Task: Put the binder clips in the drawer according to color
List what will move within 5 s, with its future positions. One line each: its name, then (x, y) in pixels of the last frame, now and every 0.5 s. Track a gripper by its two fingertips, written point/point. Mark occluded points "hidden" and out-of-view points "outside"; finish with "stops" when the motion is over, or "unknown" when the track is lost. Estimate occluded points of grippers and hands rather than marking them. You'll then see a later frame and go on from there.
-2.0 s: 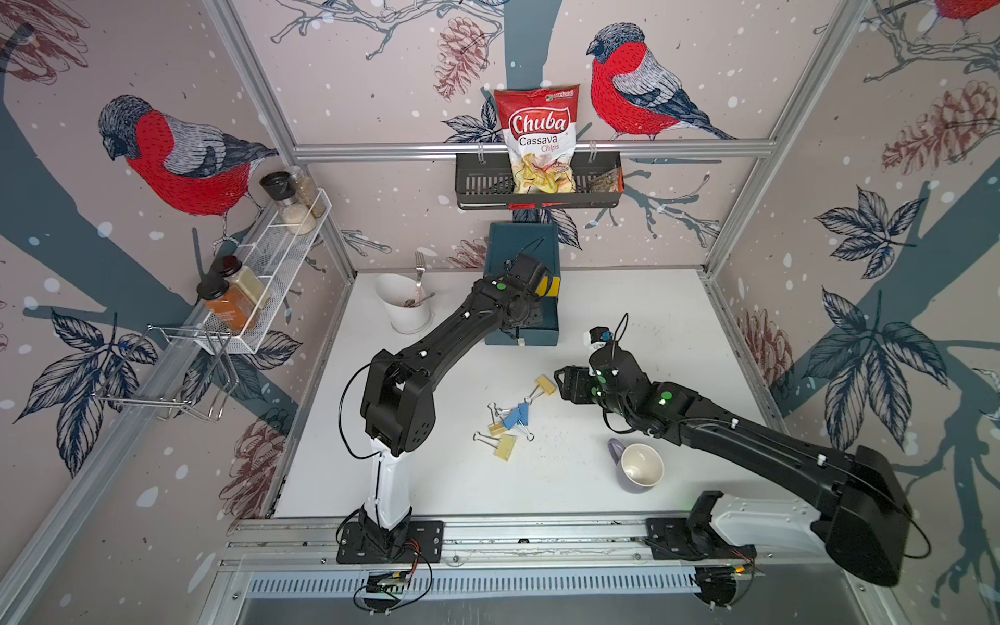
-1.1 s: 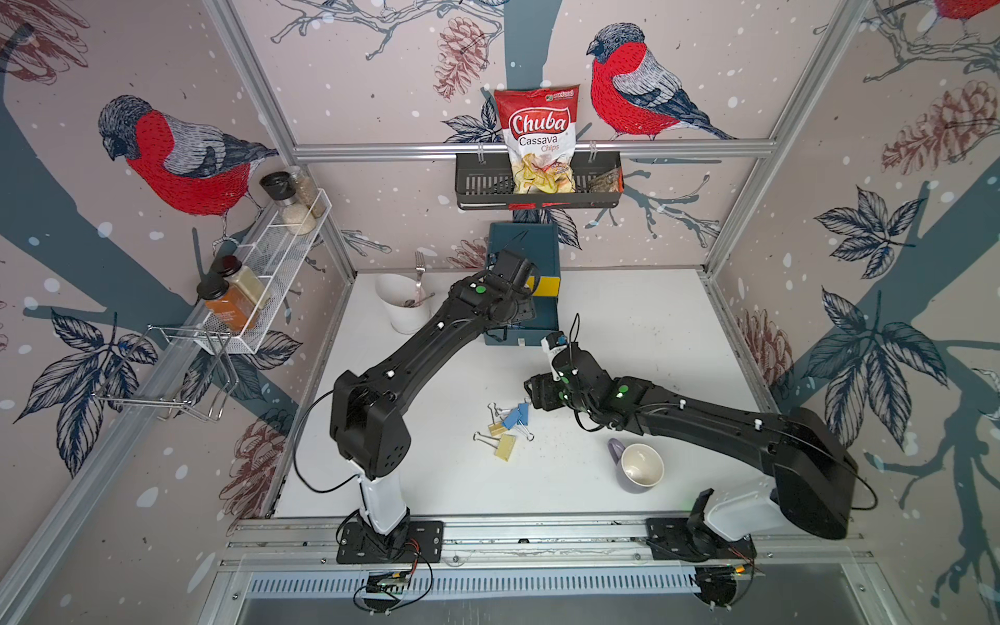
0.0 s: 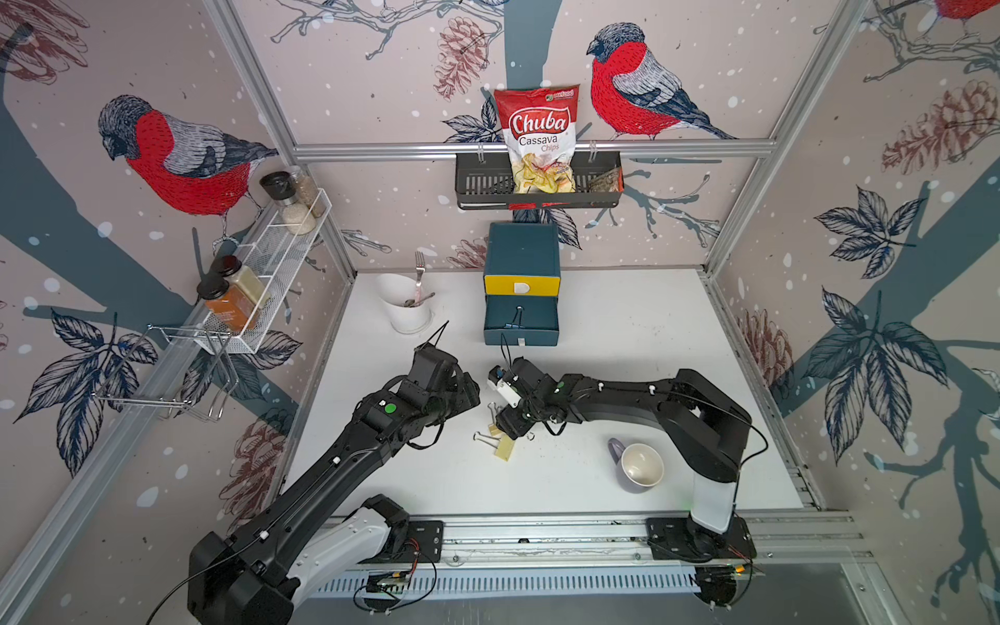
robot's left gripper: (451, 400)/(477, 387) (453, 410)/(478, 398) (480, 430)/(504, 421) (498, 434)/(520, 425) (498, 435)/(520, 425) (501, 435)/(525, 424) (516, 438)/(537, 413) (517, 433)/(528, 396) (526, 426)/(533, 394) (525, 431)/(531, 406) (525, 421)/(529, 401)
robot's right gripper: (498, 427)/(515, 409) (498, 420)/(512, 407) (514, 335)/(533, 329) (531, 291)/(551, 293) (535, 291)/(554, 295) (524, 300)/(551, 305) (544, 290)/(571, 297) (594, 314)/(623, 321) (605, 332)/(635, 338) stops

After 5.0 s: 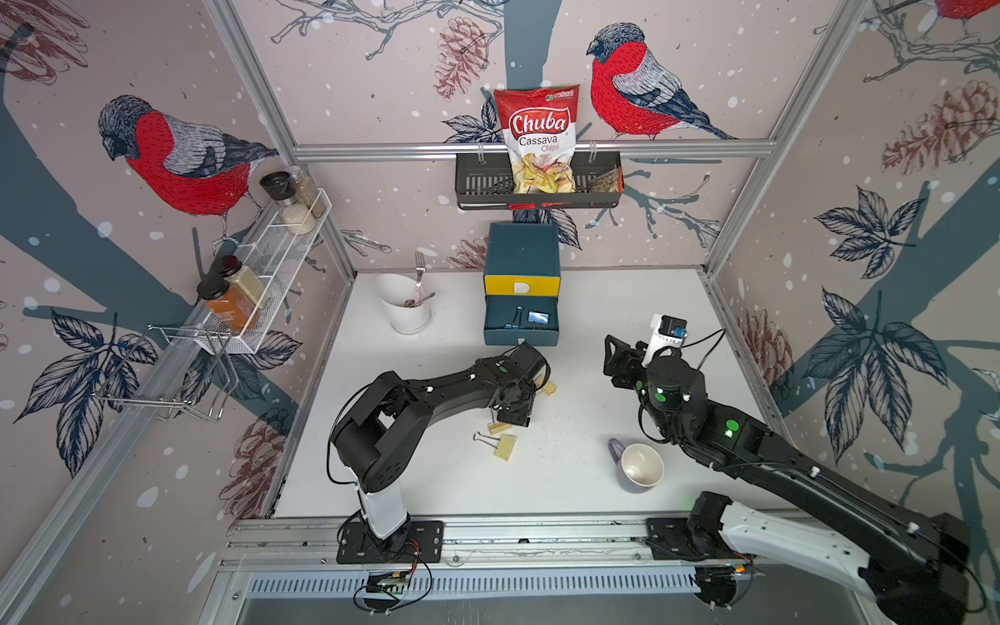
teal drawer: (520, 320) (520, 320) (520, 320) (520, 320) (520, 320) (521, 320) (522, 316) (522, 304) stops
robot's left gripper: (525, 421)/(529, 401) (531, 386)/(537, 366) (527, 315)/(542, 303) (526, 320)/(545, 312) (512, 324)/(528, 315) (514, 354)/(520, 345) (520, 342)/(523, 335) (518, 316)/(519, 313) (515, 314)/(516, 311) (514, 313)/(516, 305) (513, 335)/(516, 322)
robot's right gripper: (607, 338)/(637, 343) (606, 341)/(636, 346) (595, 347)/(623, 350) (591, 349)/(619, 352) (590, 351)/(617, 354) (584, 356)/(611, 358) stops

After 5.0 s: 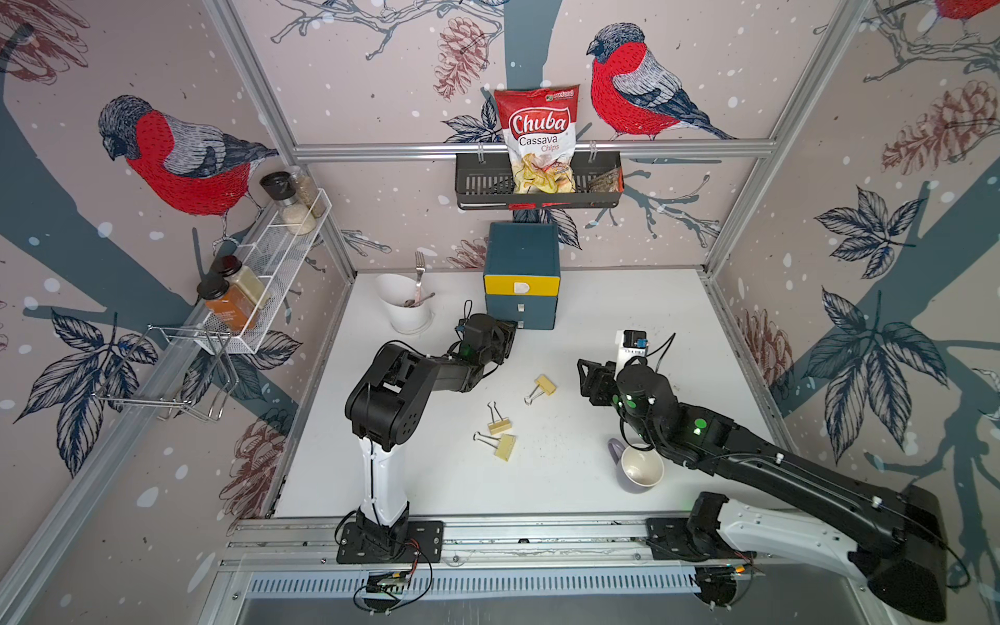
teal drawer: (520, 312) (520, 312) (520, 312) (519, 316) (520, 326) (520, 340) stops
robot's left gripper: (513, 335)/(516, 322) (521, 331)/(523, 321) (522, 328)/(523, 324) (520, 329)/(520, 327) (521, 344)/(521, 342) (521, 366)/(521, 365) (520, 372)/(521, 368) (509, 380)/(515, 363) (467, 389)/(474, 371) (460, 393)/(467, 376) (460, 395)/(467, 378)
robot's right gripper: (579, 362)/(606, 364) (580, 361)/(607, 363) (581, 361)/(608, 363) (581, 362)/(608, 364) (580, 361)/(607, 363) (574, 365)/(602, 369) (564, 377)/(592, 384) (543, 375)/(569, 389) (535, 378)/(562, 394) (535, 380)/(562, 394) (540, 385)/(560, 395)

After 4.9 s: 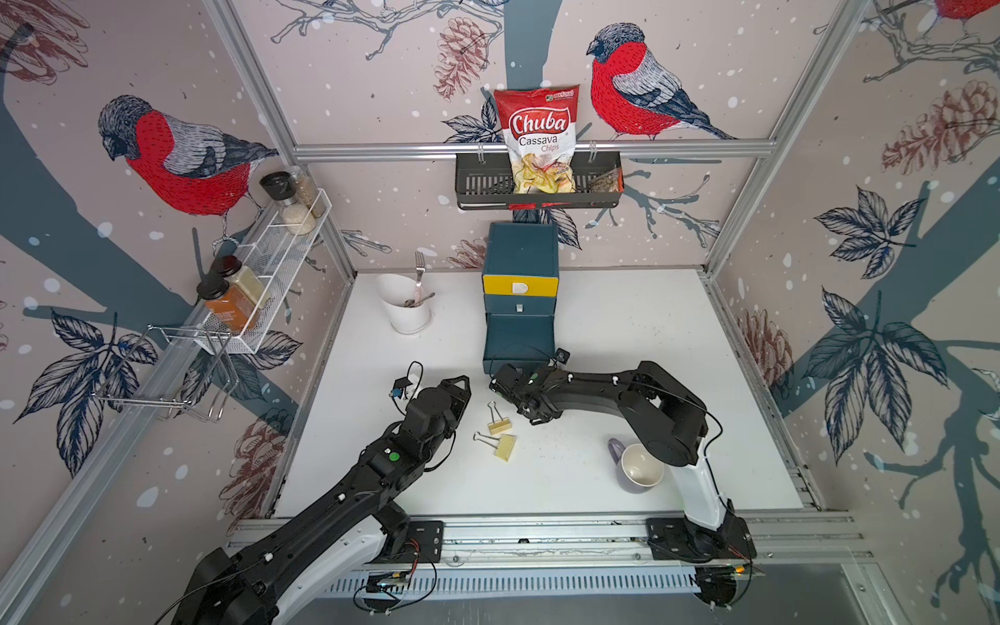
robot's left gripper: (459, 395)/(466, 377) (464, 405)/(474, 389) (475, 428)/(492, 414) (487, 459)/(505, 442) (494, 463)/(512, 440) (500, 467)/(520, 439) (500, 464)/(518, 434) (501, 460)/(513, 440) (510, 452)/(523, 432) (498, 371)/(513, 356) (510, 347)/(525, 335)
robot's right gripper: (539, 384)/(560, 395) (543, 382)/(562, 393) (536, 343)/(556, 354) (527, 323)/(544, 335) (527, 329)/(545, 345) (534, 317)/(556, 334) (564, 339)/(589, 354) (578, 348)/(604, 363) (588, 360)/(614, 373) (565, 384)/(590, 390) (549, 393)/(574, 397)

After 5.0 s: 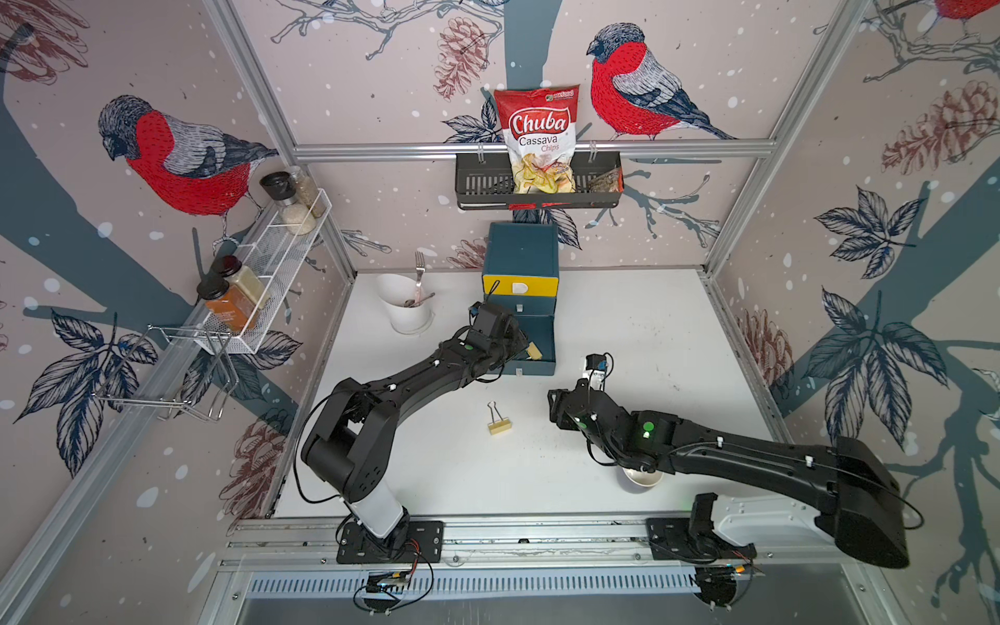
robot's left gripper: (510, 347)/(525, 335) (512, 350)/(528, 339) (508, 338)/(530, 321) (458, 380)/(481, 361) (439, 417)/(461, 397) (440, 426)/(461, 406) (442, 431)/(463, 411) (450, 444)/(471, 425) (461, 449)/(482, 432) stops
robot's right gripper: (549, 393)/(574, 397) (546, 397)/(572, 400) (532, 401)/(560, 400) (483, 425)/(519, 411) (485, 431)/(513, 417) (486, 431)/(509, 421) (489, 434)/(508, 426) (494, 386)/(514, 382) (511, 344)/(530, 343) (508, 343)/(535, 343) (519, 375)/(532, 375)

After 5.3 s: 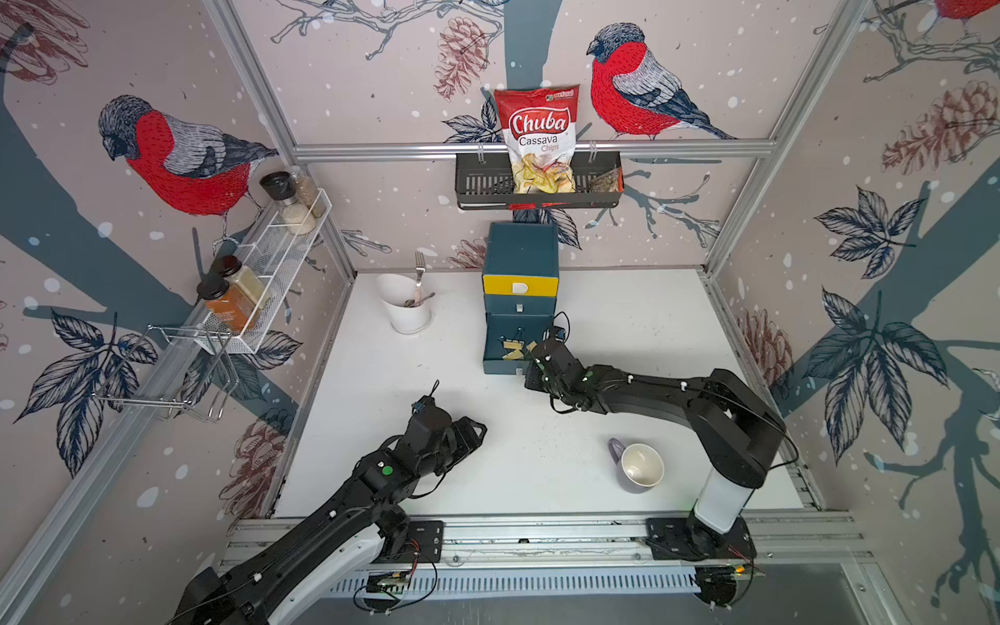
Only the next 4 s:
yellow binder clip: (534, 350) (533, 341) (534, 325) (534, 318) hidden hidden hidden hidden hidden
yellow binder clip: (512, 353) (512, 346) (512, 328) hidden hidden hidden hidden hidden hidden
yellow binder clip: (512, 342) (512, 336) (512, 320) hidden hidden hidden hidden hidden hidden
teal drawer: (519, 347) (519, 340) (520, 327) (520, 319) stops
robot's left gripper: (465, 445)/(485, 428) (465, 444)/(485, 428) (465, 442)/(485, 426) (465, 439)/(485, 423) (465, 439)/(485, 422) (465, 436)/(485, 419) (453, 412)/(481, 392) (389, 363)/(430, 350) (381, 368)/(419, 360)
robot's right gripper: (526, 371)/(534, 372) (526, 355)/(530, 357) (527, 337)/(530, 339) (528, 328)/(530, 330) (527, 324)/(529, 327) (527, 320)/(529, 324) (554, 311)/(564, 324) (679, 313)/(714, 339) (681, 365)/(722, 382)

